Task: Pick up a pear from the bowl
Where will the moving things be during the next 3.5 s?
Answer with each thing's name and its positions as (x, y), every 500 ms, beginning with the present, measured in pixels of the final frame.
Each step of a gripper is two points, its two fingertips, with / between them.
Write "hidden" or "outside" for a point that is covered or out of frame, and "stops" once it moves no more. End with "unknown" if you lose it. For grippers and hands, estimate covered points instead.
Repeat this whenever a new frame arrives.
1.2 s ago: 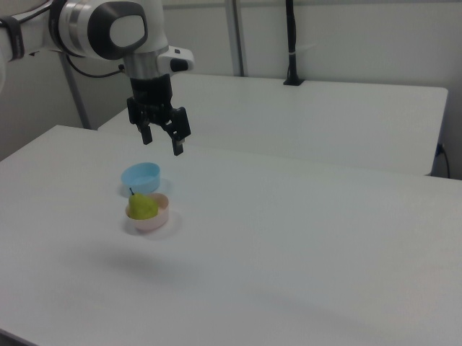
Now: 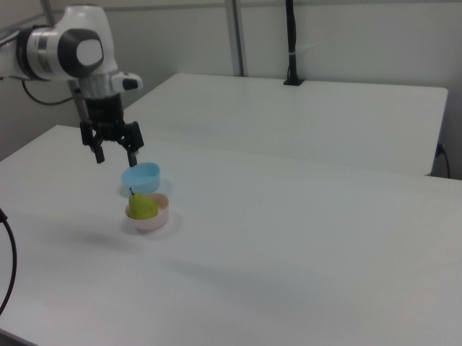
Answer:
green pear: (143, 207) (143, 207) (143, 207) (144, 207) (155, 195) (165, 183) (179, 188) (197, 214)
gripper: (133, 165)/(104, 162) (149, 189)/(121, 188) (157, 203)/(130, 203) (158, 212)/(135, 213) (154, 208)/(133, 209) (161, 175)/(139, 175) (199, 190)/(176, 189) (210, 219)/(187, 217)

